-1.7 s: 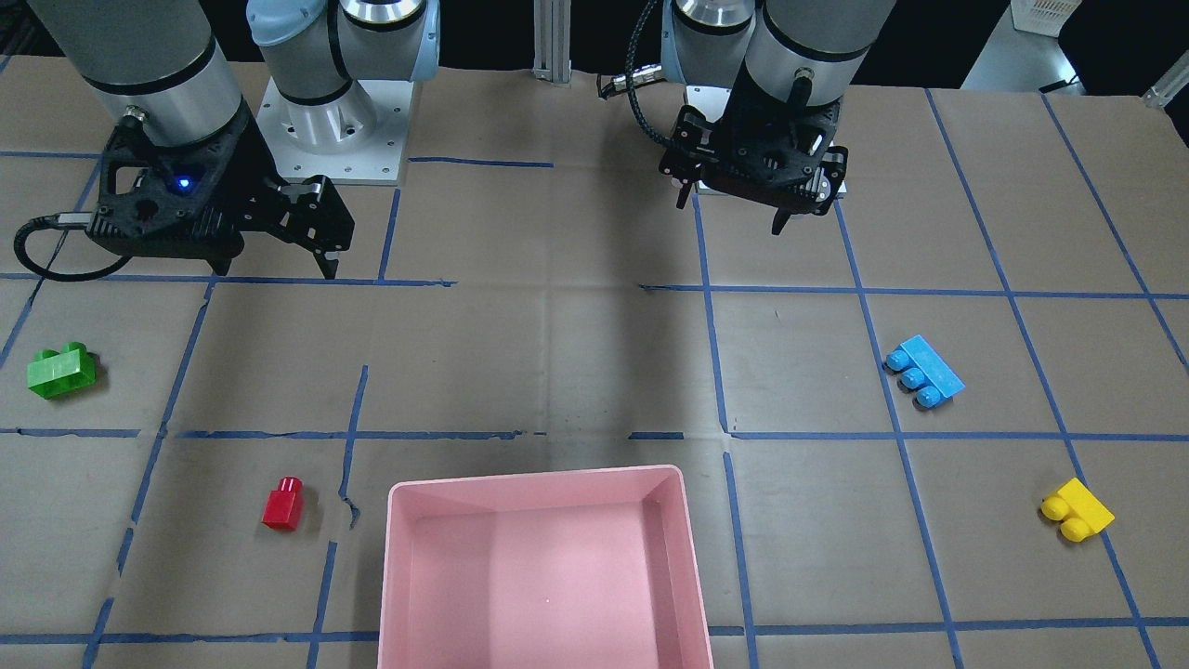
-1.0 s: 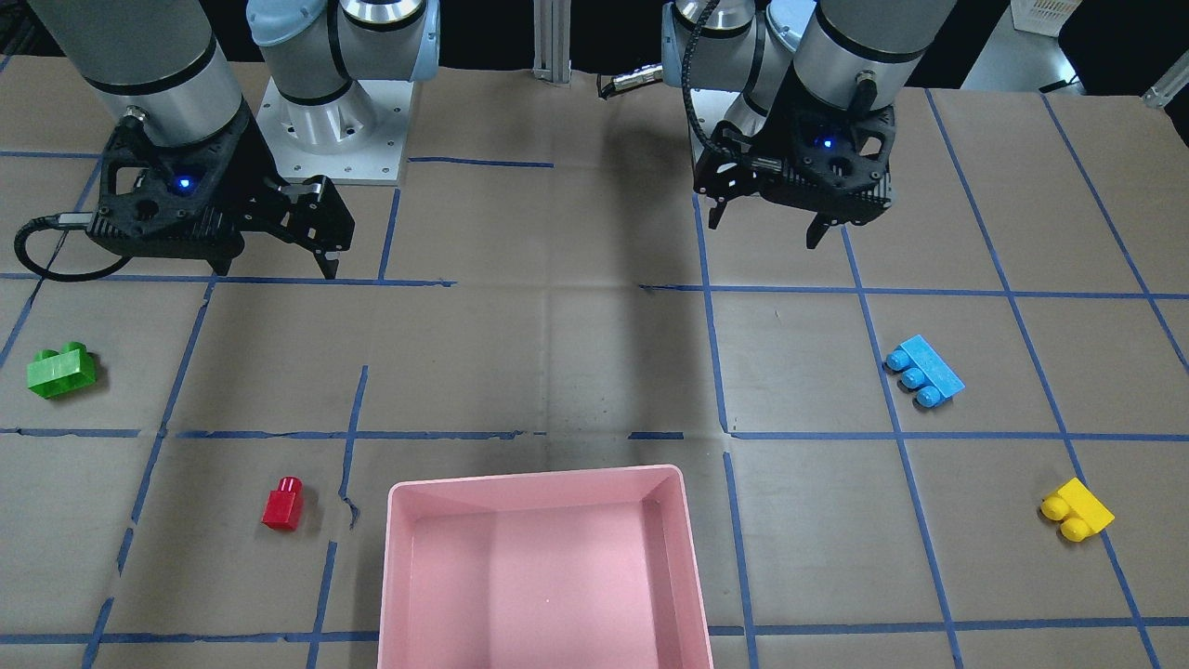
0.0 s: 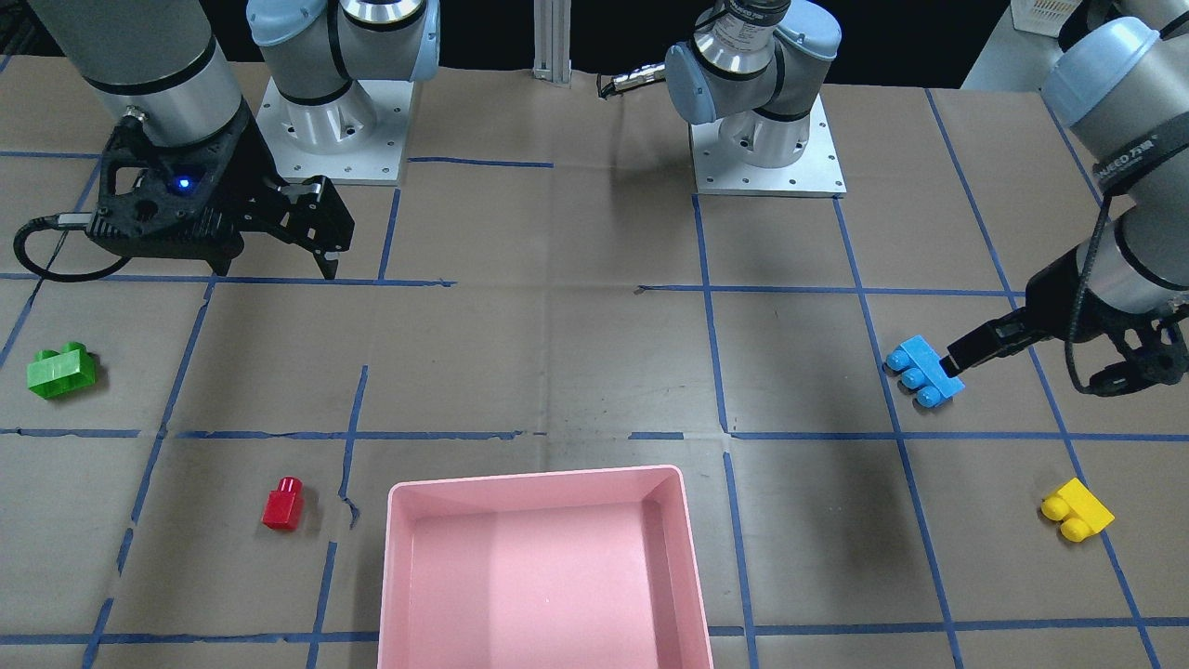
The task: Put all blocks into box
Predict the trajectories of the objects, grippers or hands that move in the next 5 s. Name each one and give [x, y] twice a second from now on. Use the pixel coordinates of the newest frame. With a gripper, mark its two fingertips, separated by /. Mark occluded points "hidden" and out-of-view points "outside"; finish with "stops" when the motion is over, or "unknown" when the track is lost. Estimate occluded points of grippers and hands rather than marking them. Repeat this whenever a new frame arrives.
blue block: [923, 372] [923, 372] [928, 371] [935, 370] [937, 402] [935, 457] [758, 543] [624, 610] [591, 632] stops
robot's left gripper: [1007, 356]/[955, 378] [963, 373]/[915, 392] [948, 363]/[899, 384] [934, 370]/[899, 384] [932, 401]/[927, 402] [898, 457]/[891, 458] [701, 543]/[694, 541] [659, 580]/[613, 563] [827, 561]/[742, 546] [1008, 499]/[938, 509] [1092, 482]/[1031, 491]
robot's right gripper: [333, 274]/[235, 269] [329, 275]/[231, 270] [306, 279]/[206, 277] [209, 290]/[105, 296] [48, 300]/outside outside outside [61, 361]/outside [83, 367]/[9, 393] [77, 368]/[4, 394] [79, 356]/[8, 382]

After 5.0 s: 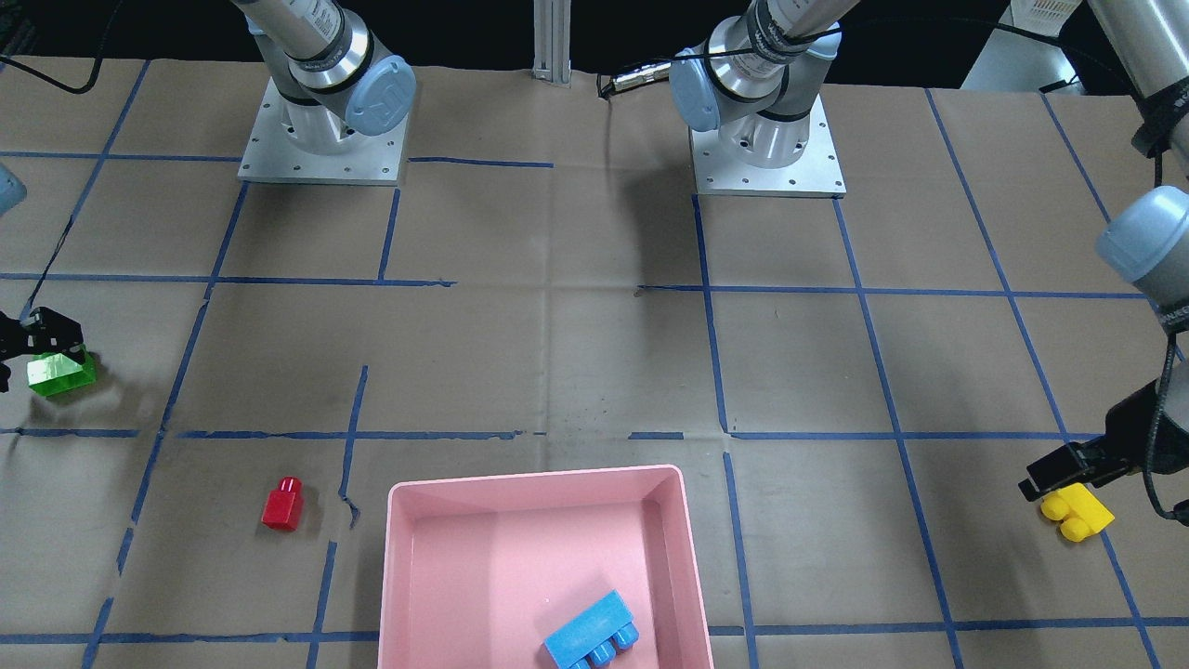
yellow block: [1076, 509] [1076, 509] [1076, 509] [1076, 508] [1076, 502] [1090, 489] [1019, 503] [935, 522] hidden hidden hidden
green block: [63, 370] [65, 367] [67, 364] [66, 363] [53, 368] hidden hidden [141, 437] [165, 449] [195, 463] [246, 477]
robot's left gripper: [1090, 481]/[1029, 492] [1120, 499]/[1051, 496] [1118, 507]/[1057, 521] [1109, 510]/[1056, 529] [1091, 515]/[1052, 527] [1088, 517]/[1074, 520] [1072, 519]/[1055, 522] [925, 562]/[903, 558] [727, 584]/[707, 574] [650, 593]/[625, 578] [713, 561]/[637, 519]
robot's right gripper: [78, 357]/[7, 382] [89, 352]/[19, 377] [102, 349]/[35, 374] [89, 358]/[43, 375] [69, 368]/[41, 376] outside outside [178, 437]/[139, 441] [229, 460]/[192, 463] [237, 471]/[201, 474] [270, 476]/[234, 476]

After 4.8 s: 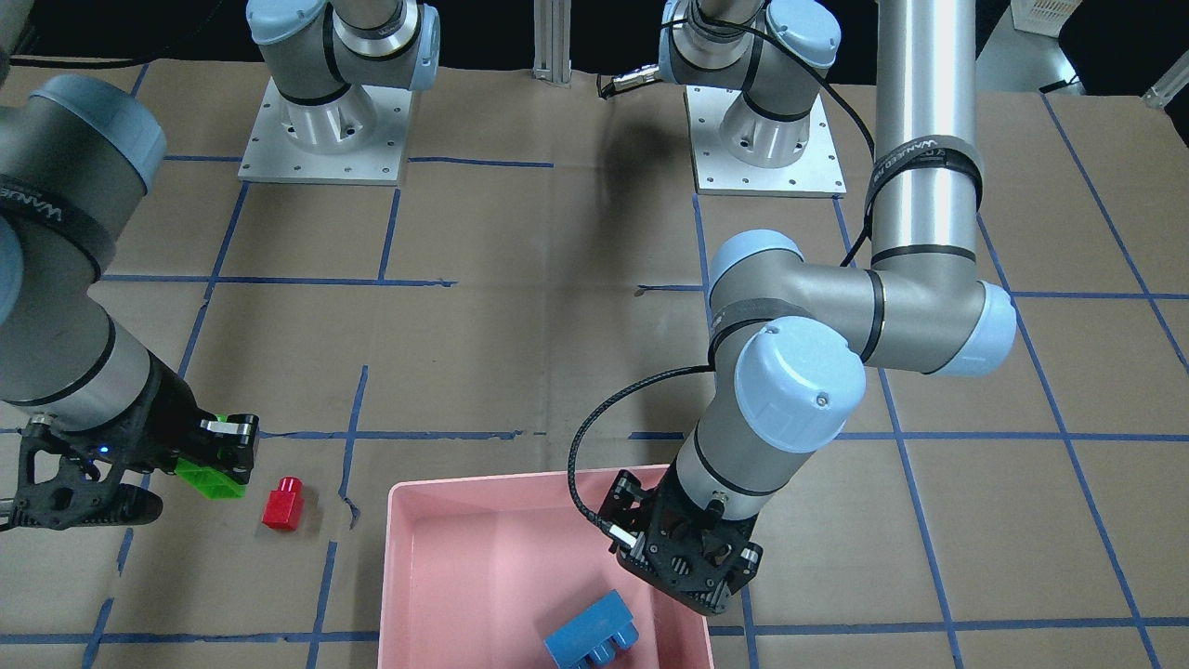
green block: [212, 472] [295, 484] [377, 495] [442, 520] [453, 585] [463, 636] stops
red block: [282, 504] [282, 504] [282, 504] [282, 504] [282, 504] [282, 504] [282, 504] [282, 504] [280, 506] [263, 521] [247, 537]
robot's left gripper: [678, 586]/[620, 552] [758, 517]/[675, 477] [828, 390]/[740, 357] [842, 280]/[754, 252] [863, 257]/[775, 232] [866, 246]/[778, 221] [867, 244]/[778, 219] [868, 241]/[779, 216] stops
robot's right gripper: [248, 473]/[212, 474] [314, 478]/[279, 477] [450, 496]/[418, 492] [484, 545]/[446, 541] [454, 583]/[363, 580] [291, 584]/[196, 584] [270, 514]/[187, 510] [304, 496]/[231, 492] [314, 502]/[251, 496] [298, 506]/[268, 503] [258, 528]/[228, 525]

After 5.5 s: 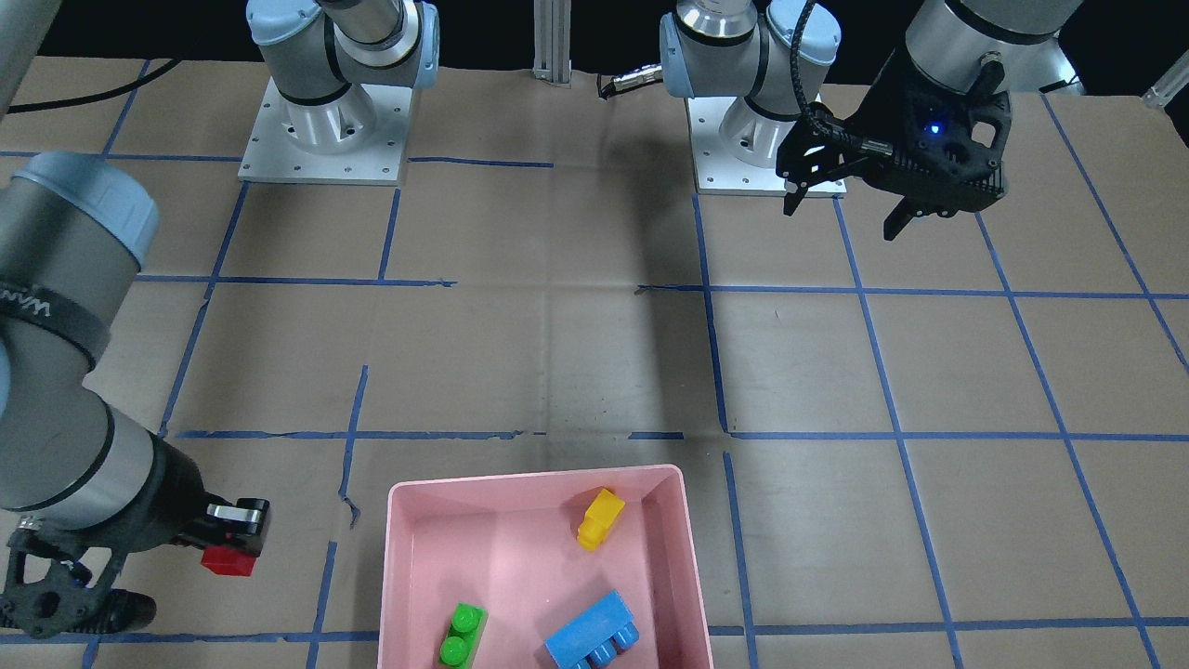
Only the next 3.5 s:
red block: [230, 552] [389, 562] [509, 571] [535, 581] [546, 580] stops
robot's right gripper: [285, 545]/[249, 542] [464, 553]/[431, 551] [526, 559]/[470, 556] [479, 546]/[388, 540] [328, 458]/[227, 454] [309, 308]/[211, 300] [344, 286]/[248, 279] [345, 287]/[250, 281]

